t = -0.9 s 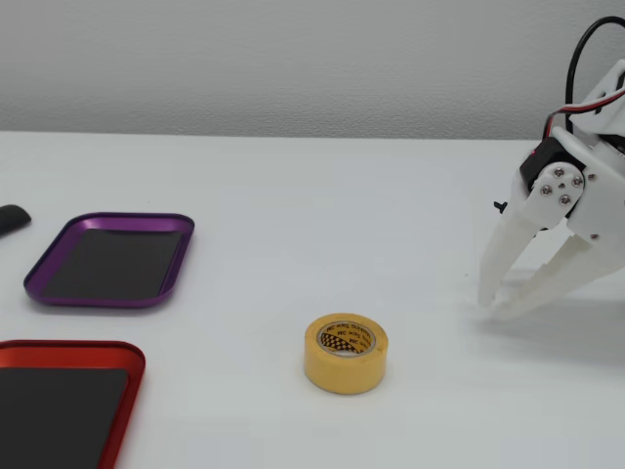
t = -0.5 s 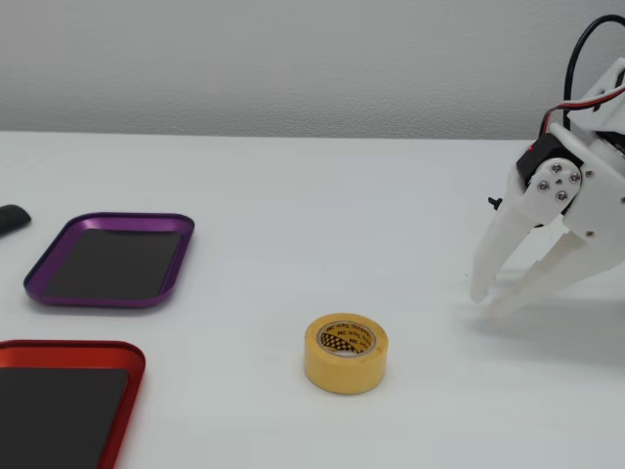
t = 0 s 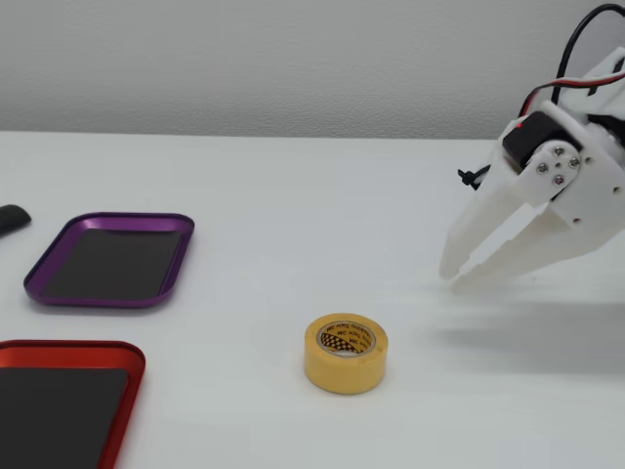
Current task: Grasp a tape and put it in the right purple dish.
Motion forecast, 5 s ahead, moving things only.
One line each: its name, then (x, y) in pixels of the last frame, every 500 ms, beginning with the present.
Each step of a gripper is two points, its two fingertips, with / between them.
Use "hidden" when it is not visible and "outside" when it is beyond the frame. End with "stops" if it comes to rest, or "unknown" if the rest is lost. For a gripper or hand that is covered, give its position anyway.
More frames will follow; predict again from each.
yellow tape roll: (346, 354) (346, 354) (346, 354) (349, 354) (365, 353) (381, 352) (347, 343) (236, 320) (126, 298) (42, 349) (50, 363)
white robot gripper: (446, 278)/(453, 289) (457, 315)/(485, 320) (356, 347)/(437, 350) (339, 324)/(415, 334) (364, 336)/(420, 346) (389, 348)/(426, 357) (361, 347)/(384, 359) (254, 326)/(273, 346) (146, 306)/(162, 334) (58, 357)/(78, 391) (69, 370)/(89, 398)

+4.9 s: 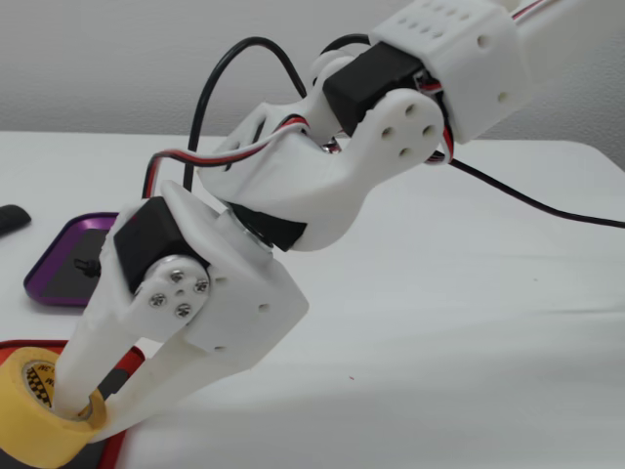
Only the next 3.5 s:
yellow tape roll: (46, 407) (66, 184) (109, 188) (120, 208) (101, 236) stops
white robot gripper: (64, 415)/(86, 441) (87, 189)/(103, 228) (124, 193)/(139, 224) (132, 186)/(152, 211) (123, 149)/(159, 176) (190, 141)/(236, 171) (311, 202)/(353, 231) (432, 262)/(471, 292)

